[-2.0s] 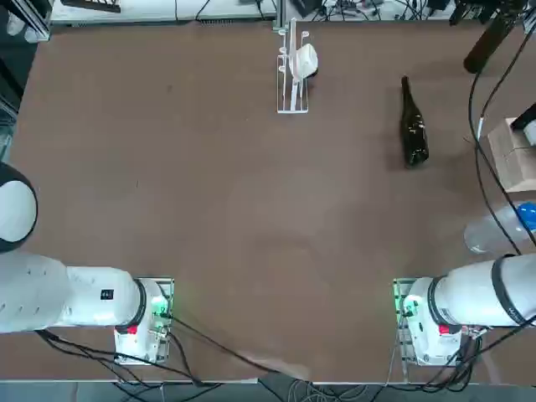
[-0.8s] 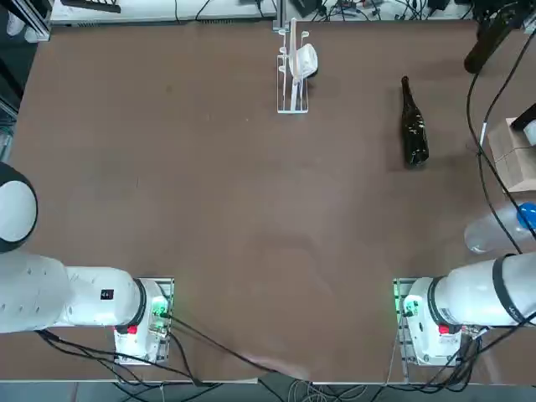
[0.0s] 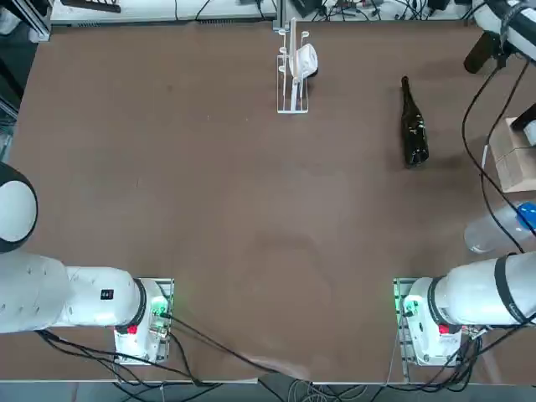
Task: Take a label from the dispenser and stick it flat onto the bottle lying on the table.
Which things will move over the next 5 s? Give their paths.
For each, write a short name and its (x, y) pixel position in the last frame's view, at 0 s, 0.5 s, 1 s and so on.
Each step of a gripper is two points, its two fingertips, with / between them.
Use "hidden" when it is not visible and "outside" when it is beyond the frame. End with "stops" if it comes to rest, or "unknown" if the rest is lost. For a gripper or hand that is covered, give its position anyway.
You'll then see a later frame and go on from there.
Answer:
right gripper: (497, 67)/(513, 67) (514, 98)/(526, 100) (523, 123)/(532, 125) (526, 131)/(534, 132) (527, 133)/(534, 135) stops

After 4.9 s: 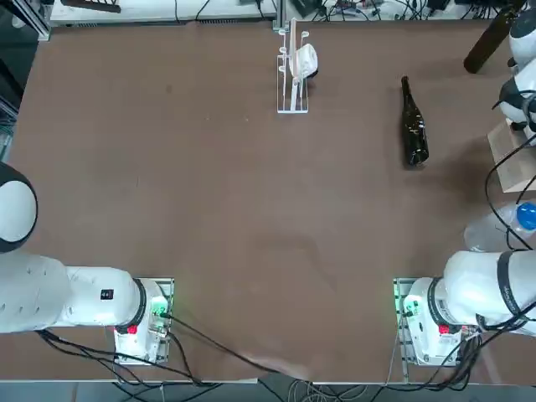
right gripper: (530, 134)/(533, 136) (531, 134)/(534, 136) (532, 134)/(534, 136) outside outside (529, 132)/(533, 134) (525, 130)/(528, 131) (518, 126)/(521, 128) (510, 122)/(514, 124) (504, 119)/(507, 121) (498, 114)/(501, 116)

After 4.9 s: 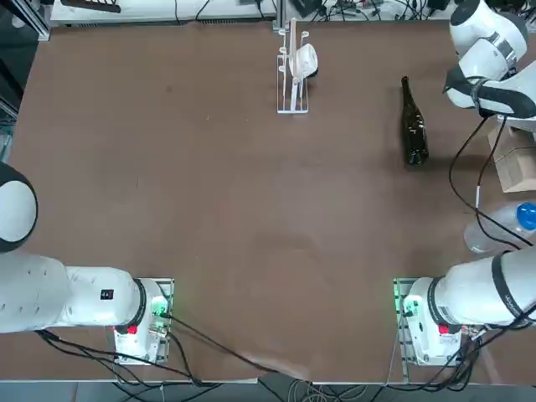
white printed label: hidden hidden (483, 96) (477, 95) (466, 92) (448, 98) (441, 103) (435, 111) (432, 117) (428, 119) (427, 120)
right gripper: (500, 116)/(503, 118) (492, 107)/(495, 108) (484, 97)/(487, 97) (474, 90)/(477, 90) (462, 87)/(466, 87) (446, 93)/(449, 93) (438, 99)/(441, 99) (434, 109)/(437, 109) (430, 115)/(433, 115) (426, 116)/(430, 116) (425, 117)/(429, 117)

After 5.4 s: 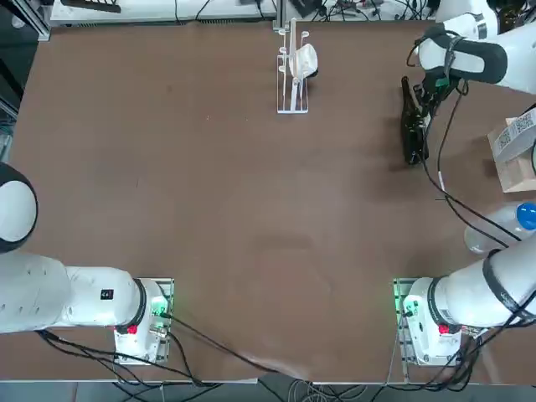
white printed label: (426, 121) (424, 124) (424, 125) (423, 126) (422, 127) (421, 128) (420, 129) stops
right gripper: (425, 118)/(428, 118) (423, 120)/(426, 120) (422, 122)/(425, 122) (421, 123)/(424, 123) (420, 124)/(423, 124) (419, 125)/(422, 125) (418, 125)/(422, 125) (418, 126)/(421, 126) stops

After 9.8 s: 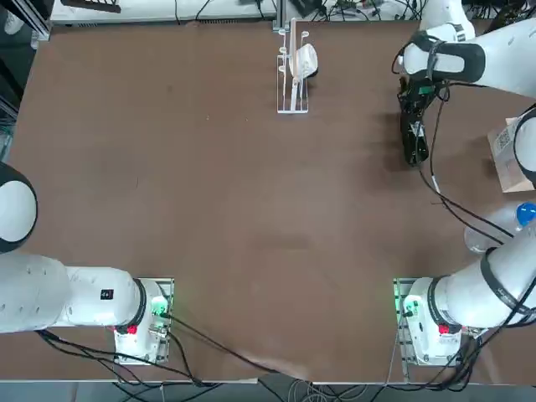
right gripper: (407, 126)/(420, 124) (406, 127)/(417, 125) (405, 128)/(415, 126) (404, 129)/(413, 128) (403, 131)/(411, 130) (402, 133)/(410, 132) (399, 132)/(407, 131) (392, 124)/(399, 124) (387, 112)/(396, 112) (401, 87)/(415, 86) (429, 54)/(452, 53)

